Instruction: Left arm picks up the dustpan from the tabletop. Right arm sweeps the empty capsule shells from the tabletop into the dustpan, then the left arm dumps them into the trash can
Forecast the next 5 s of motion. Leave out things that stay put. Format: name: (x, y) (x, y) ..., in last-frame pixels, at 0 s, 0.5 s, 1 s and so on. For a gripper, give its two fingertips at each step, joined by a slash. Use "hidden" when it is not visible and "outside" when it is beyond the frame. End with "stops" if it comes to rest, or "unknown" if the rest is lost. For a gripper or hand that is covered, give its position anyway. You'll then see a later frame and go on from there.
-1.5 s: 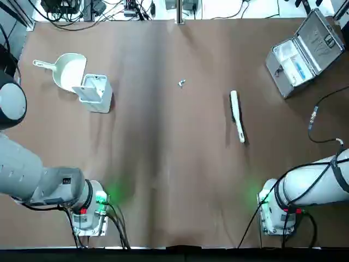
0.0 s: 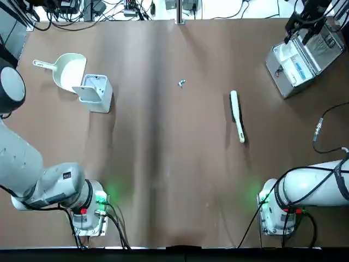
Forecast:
left gripper: (28, 13)/(39, 20) (27, 28)/(38, 30) (27, 42)/(36, 41) (29, 53)/(37, 48) (33, 62)/(41, 52) (37, 70)/(43, 56) (38, 74)/(44, 59) (39, 75)/(46, 60) (40, 73)/(46, 61) (40, 70)/(44, 62) (40, 64)/(42, 60)
right gripper: (286, 43)/(304, 44) (269, 64)/(287, 65) (253, 84)/(270, 86) (243, 100)/(259, 102) (237, 113)/(252, 113) (233, 125)/(246, 124) (233, 128)/(245, 127) stops

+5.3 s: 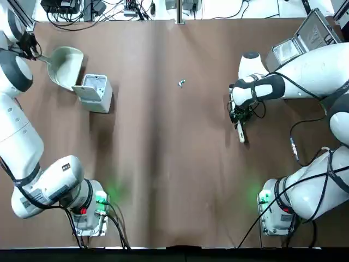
pale green dustpan: (62, 67) (61, 46) (92, 47) (118, 53) (132, 65) (145, 77) (153, 81) (158, 81) (161, 79) stops
white hand brush: (237, 115) (237, 115) (236, 115) (235, 111) (231, 100) (228, 88) (225, 80) (222, 74) (208, 76) (202, 79) (195, 82)
left gripper: (38, 58)/(40, 55) (32, 35)/(34, 31) (64, 35)/(66, 31) (92, 40)/(95, 36) (108, 53)/(110, 49) (124, 66)/(126, 62) (133, 71)/(135, 67) (139, 71)/(141, 68) stops
right gripper: (236, 129)/(243, 128) (236, 129)/(243, 128) (236, 129)/(243, 127) (234, 125)/(241, 124) (230, 114)/(237, 112) (226, 102)/(232, 101) (222, 95)/(228, 94) (218, 90)/(224, 90) (204, 92)/(210, 92) (198, 94)/(204, 94) (191, 96)/(197, 97)

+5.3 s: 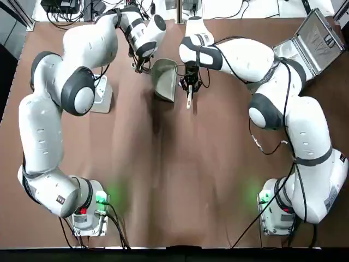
white hand brush: (191, 83) (187, 85) (182, 89) (179, 91) (177, 92) (174, 94) (173, 94) (172, 92) (171, 92) (169, 93) (167, 91)
right gripper: (187, 98)/(193, 98) (183, 99)/(188, 100) (178, 102)/(183, 103) (175, 104)/(180, 105) (172, 105)/(178, 106) (170, 106)/(175, 107) (167, 106)/(173, 107) (166, 104)/(171, 106) (164, 104)/(170, 105) (162, 104)/(168, 105) (159, 102)/(164, 104)

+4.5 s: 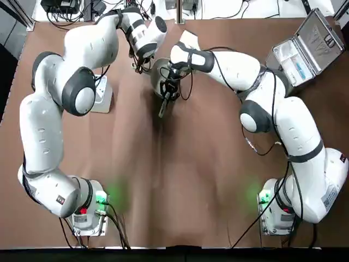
pale green dustpan: (160, 79) (160, 79) (160, 79) (160, 78) (160, 77) (160, 76) (159, 69) (158, 62) (158, 50) (158, 33) (155, 21)
white hand brush: (170, 93) (167, 91) (165, 90) (169, 88) (175, 85) (180, 83) (186, 79) (192, 75) (202, 67) (214, 60) (224, 70)
blue and white capsule shells: hidden hidden hidden hidden hidden (166, 83) (166, 76) (166, 69) (166, 57) (164, 41) (162, 25)
left gripper: (141, 71)/(143, 67) (141, 71)/(143, 67) (141, 71)/(143, 67) (141, 71)/(143, 67) (140, 70)/(142, 66) (139, 70)/(141, 66) (137, 64)/(139, 60) (136, 58)/(137, 54) (134, 50)/(135, 45) (134, 39)/(134, 33) (133, 31)/(132, 26)
right gripper: (162, 104)/(168, 105) (159, 102)/(165, 104) (156, 100)/(161, 102) (162, 98)/(167, 100) (169, 97)/(175, 98) (176, 95)/(182, 96) (183, 92)/(189, 92) (189, 88)/(195, 88) (198, 81)/(204, 81) (210, 74)/(216, 75) (220, 85)/(226, 85)

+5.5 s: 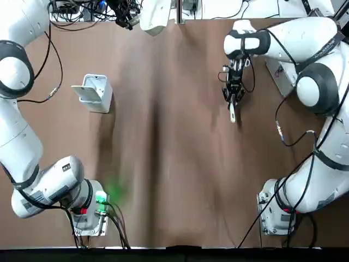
pale green dustpan: (152, 14) (147, 11) (131, 8) (113, 10) (94, 17) (83, 25) (77, 35) (73, 34) (73, 37) (75, 41) (77, 44)
white hand brush: (230, 94) (234, 110) (232, 118) stops
blue and white capsule shells: (159, 14) (154, 12) (135, 11) (117, 14) (99, 22) (87, 35) (80, 44) (73, 44) (72, 45) (73, 47) (73, 51)
left gripper: (131, 26)/(130, 21) (128, 24)/(126, 19) (113, 20)/(112, 14) (96, 22)/(95, 16) (78, 28)/(78, 22) (67, 35)/(68, 29) (59, 39)/(61, 33) (53, 34)/(55, 28) (51, 32)/(53, 26) stops
right gripper: (228, 109)/(234, 109) (233, 124)/(239, 123) (232, 131)/(239, 130) (231, 132)/(238, 130) (231, 131)/(238, 130) (229, 130)/(239, 128) (227, 127)/(240, 126) (227, 100)/(243, 101) (240, 69)/(258, 70) (257, 37)/(277, 36) (266, 19)/(285, 20)

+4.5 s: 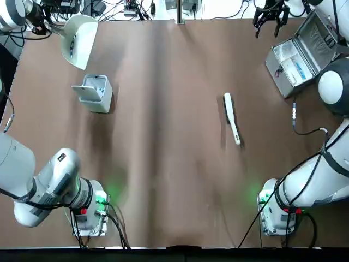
pale green dustpan: (75, 40) (77, 43) (78, 47) (80, 54) (81, 54) (79, 56) (80, 57) (81, 56) (81, 57) stops
blue and white capsule shells: (73, 47) (73, 51) (74, 54) (75, 65) (76, 69) (76, 77) (78, 78) (78, 78) (80, 78) (83, 80) hidden
left gripper: (51, 31)/(53, 25) (51, 31)/(53, 26) (51, 31)/(54, 26) (52, 34)/(55, 30) (53, 34)/(56, 30) (52, 33)/(55, 29) (53, 33)/(56, 29) (53, 31)/(57, 27) (54, 33)/(57, 29) (54, 34)/(57, 31) (54, 37)/(57, 33)
right gripper: (257, 38)/(276, 37) (265, 20)/(285, 21) (273, 2)/(293, 5) (291, 7)/(312, 4) (294, 7)/(315, 4) (295, 8)/(316, 4) (296, 7)/(318, 5) (293, 8)/(315, 6) (292, 10)/(313, 7) (294, 8)/(315, 6) (299, 2)/(320, 0)

